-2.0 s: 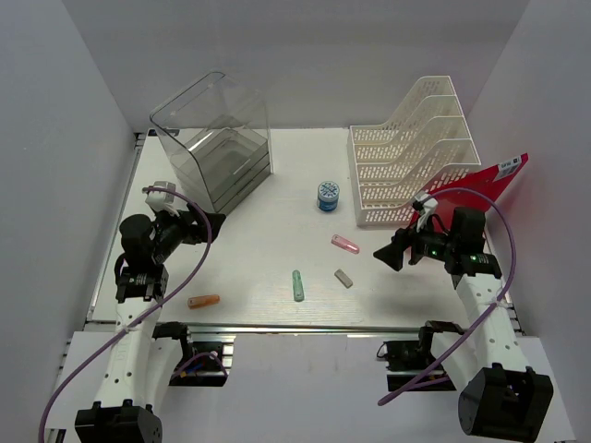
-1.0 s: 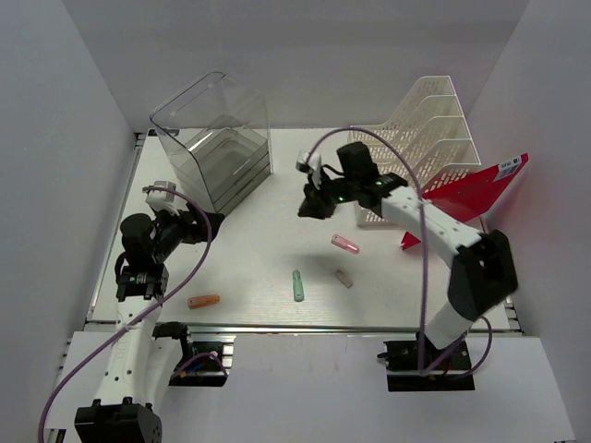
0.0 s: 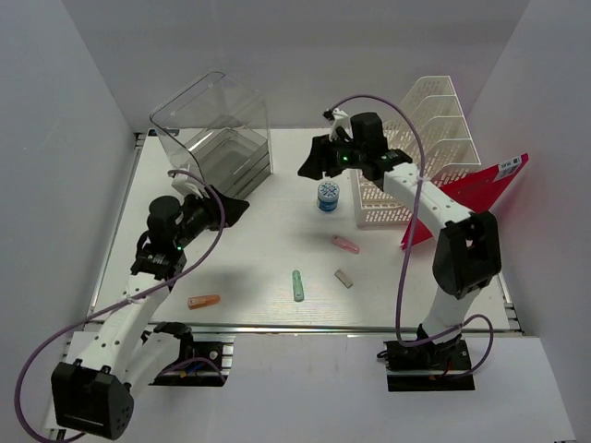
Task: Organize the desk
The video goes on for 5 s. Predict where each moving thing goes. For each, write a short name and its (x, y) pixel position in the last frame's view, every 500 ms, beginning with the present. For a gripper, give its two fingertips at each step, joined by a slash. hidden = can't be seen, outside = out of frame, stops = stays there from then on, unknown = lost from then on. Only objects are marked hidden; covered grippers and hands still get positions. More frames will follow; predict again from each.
small blue jar: (328, 196) (328, 196) (328, 196) (328, 196) (328, 196) (328, 196) hidden hidden (294, 227) (265, 241) (235, 257)
robot's left gripper: (237, 204)/(248, 203) (225, 207)/(247, 201) (217, 225)/(242, 222) (243, 220)/(269, 219) (303, 197)/(324, 203) (322, 177)/(348, 187) (316, 187)/(340, 198) (317, 188)/(337, 196) (284, 212)/(305, 224) (252, 225)/(274, 237) (215, 244)/(240, 250)
robot's right gripper: (298, 172)/(310, 168) (298, 175)/(308, 174) (286, 152)/(304, 146) (324, 172)/(340, 160) (364, 150)/(365, 148) (377, 158)/(387, 153) (382, 156)/(393, 151) (385, 156)/(395, 151) (384, 136)/(384, 136) (302, 150)/(309, 148) (267, 160)/(270, 162)

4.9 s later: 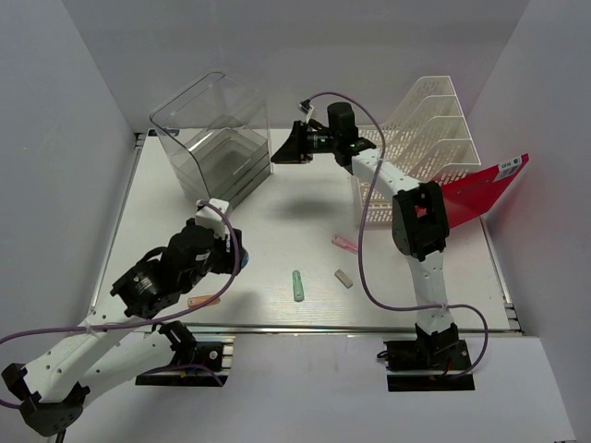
small blue jar: (235, 257) (228, 257) (226, 257) (225, 257) (224, 258) (231, 252) (241, 246) (238, 227) (243, 205) (239, 196) (236, 189)
clear hinged organizer lid: (223, 128) (223, 128) (223, 128) (223, 128) (223, 128) (225, 126) (229, 119) (230, 111) stops
robot's left gripper: (218, 243)/(244, 250) (209, 245)/(235, 249) (207, 245)/(234, 249) (206, 245)/(233, 249) (206, 245)/(232, 249) (210, 240)/(237, 243) (223, 236)/(248, 238) (230, 223)/(255, 227) (230, 192)/(253, 201) (233, 188)/(251, 200) (236, 183)/(249, 196)
robot's right gripper: (271, 159)/(274, 160) (254, 163)/(257, 166) (246, 162)/(249, 165) (238, 164)/(240, 167) (240, 166)/(240, 167) (246, 165)/(247, 165) (252, 156)/(253, 156) (254, 144)/(255, 144) stops

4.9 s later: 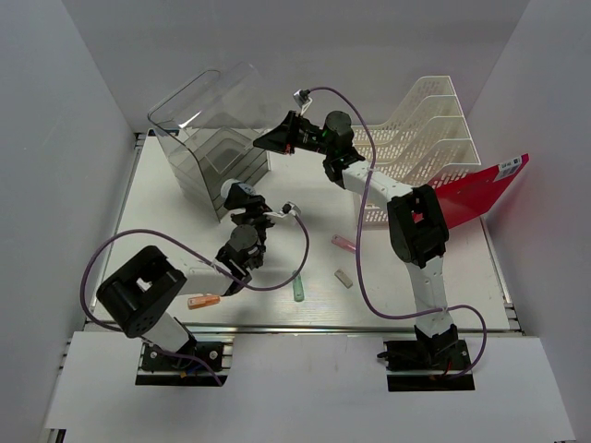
small blue jar: (236, 190) (231, 183) (232, 171) (227, 164) (222, 156) (216, 157) (209, 161) (200, 161) (204, 160) (223, 155) (213, 157)
clear hinged organizer lid: (228, 108) (228, 108) (228, 108) (228, 107) (227, 106) (227, 106) (226, 105) (226, 104) (226, 104) (226, 107) (218, 125)
robot's left gripper: (237, 183)/(249, 196) (235, 176)/(243, 189) (236, 165)/(243, 177) (232, 155)/(239, 167) (227, 146)/(234, 158) (220, 142)/(228, 154) (210, 140)/(223, 151) (211, 143)/(222, 151) (229, 162)/(232, 165) (221, 183)/(246, 197) (208, 214)/(240, 225)
robot's right gripper: (254, 141)/(254, 141) (253, 142)/(254, 142) (253, 141)/(253, 141) (253, 140)/(253, 140) (253, 138)/(253, 138) (253, 138)/(253, 138) (253, 137)/(253, 137) (253, 134)/(253, 135) (253, 134)/(253, 135) (253, 137)/(254, 138) (258, 158)/(260, 159)

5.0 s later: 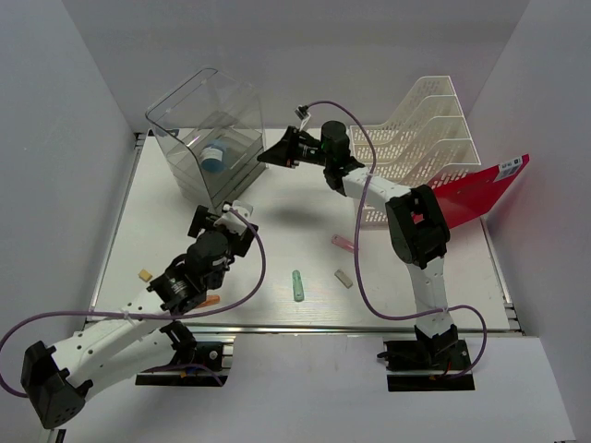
robot's left gripper: (209, 213)/(240, 224) (241, 230)/(244, 231) (237, 228)/(263, 236) (238, 227)/(263, 239) (240, 228)/(265, 239) (242, 230)/(264, 241) (264, 201)/(265, 202) (256, 184)/(264, 192) (246, 167)/(253, 173) (242, 162)/(248, 166) (241, 167)/(246, 171)
robot's right gripper: (258, 156)/(260, 157) (295, 168)/(295, 168) (334, 225)/(344, 212) (355, 273)/(355, 273) (366, 271)/(366, 268) (369, 270)/(370, 267) (371, 270)/(371, 269) (372, 266)/(372, 265) stops

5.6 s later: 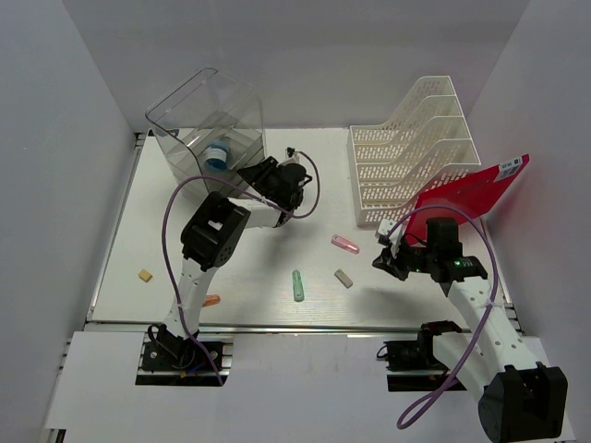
clear organizer drawer: (223, 173) (223, 173) (223, 173) (223, 172) (221, 171) (224, 173) (232, 178) stops
robot's left gripper: (238, 170)/(242, 173) (237, 171)/(240, 174) (236, 170)/(239, 173) (235, 171)/(237, 173) (235, 174)/(235, 174) (240, 177)/(240, 177) (254, 185)/(254, 185) (249, 181)/(254, 192) (255, 177)/(263, 187) (267, 166)/(275, 178) (280, 144)/(297, 156)
robot's right gripper: (373, 263)/(373, 262) (373, 263)/(373, 262) (373, 263)/(373, 262) (373, 262)/(373, 262) (373, 262)/(373, 262) (373, 262)/(373, 262) (373, 262)/(373, 261) (372, 265)/(374, 259) (372, 265)/(375, 259) (374, 261)/(391, 237) (386, 241)/(410, 221)

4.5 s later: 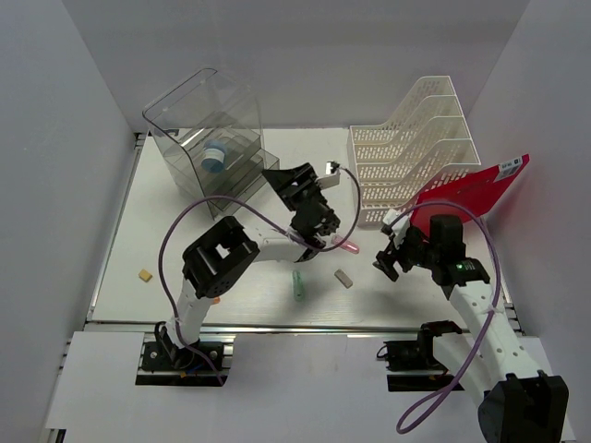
green highlighter: (297, 285) (297, 285) (297, 285) (297, 285) hidden (297, 285) (297, 285) (294, 283) (281, 246) hidden hidden
robot's left gripper: (265, 169)/(273, 181) (280, 146)/(295, 158) (239, 90)/(286, 84) (292, 182)/(321, 198) (288, 279)/(298, 283) (286, 274)/(309, 279) (288, 282)/(306, 286) (290, 285)/(298, 286) (276, 250)/(284, 253) (253, 171)/(260, 175) (241, 173)/(247, 177)
robot's right gripper: (374, 262)/(389, 239) (386, 241)/(410, 221) (388, 240)/(412, 222) (388, 241)/(406, 227) (371, 260)/(387, 236) (374, 259)/(390, 235) (376, 257)/(392, 235) (376, 256)/(392, 234) (383, 247)/(387, 242) stops

